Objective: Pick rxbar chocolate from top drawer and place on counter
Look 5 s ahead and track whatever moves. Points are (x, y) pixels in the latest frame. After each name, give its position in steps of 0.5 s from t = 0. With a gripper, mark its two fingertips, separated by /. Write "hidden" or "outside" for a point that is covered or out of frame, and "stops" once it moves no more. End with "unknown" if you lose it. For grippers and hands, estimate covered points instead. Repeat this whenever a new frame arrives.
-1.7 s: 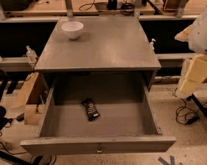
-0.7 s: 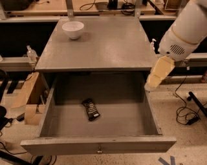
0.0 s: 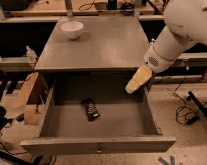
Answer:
robot gripper with yellow fingers: (128, 91)/(146, 61) (119, 96)/(137, 69) (109, 100)/(128, 78) (103, 101)/(121, 80) (93, 105)/(109, 89) (88, 106)/(104, 91) (84, 110)/(100, 95) (80, 114)/(96, 99) (78, 117)/(93, 103) (80, 117)/(92, 105) (83, 115)/(92, 106)

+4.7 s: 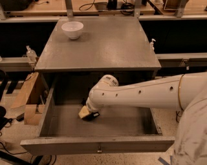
black rxbar chocolate bar: (91, 110) (92, 109) (93, 108) (94, 107) (94, 105) (100, 89) (106, 73) (111, 61) (106, 57) (99, 47) (92, 37)
robot gripper with yellow fingers: (81, 116)/(92, 105) (84, 114)/(92, 106) (87, 112)/(93, 106) (89, 110)/(94, 106) (90, 109)/(94, 105) (96, 92)/(100, 88) (102, 76)/(106, 71) (107, 65)/(111, 59) (105, 53)/(109, 50) (97, 44)/(100, 42) (89, 35)/(92, 34)

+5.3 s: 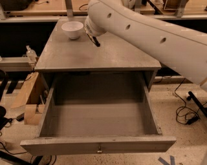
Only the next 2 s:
black rxbar chocolate bar: (92, 37) (101, 38) (102, 42) (100, 46) (98, 51)
robot gripper with yellow fingers: (89, 35)/(93, 33) (98, 38)/(101, 36) (98, 39)/(105, 35) (94, 40)/(107, 34) (91, 40)/(108, 32)

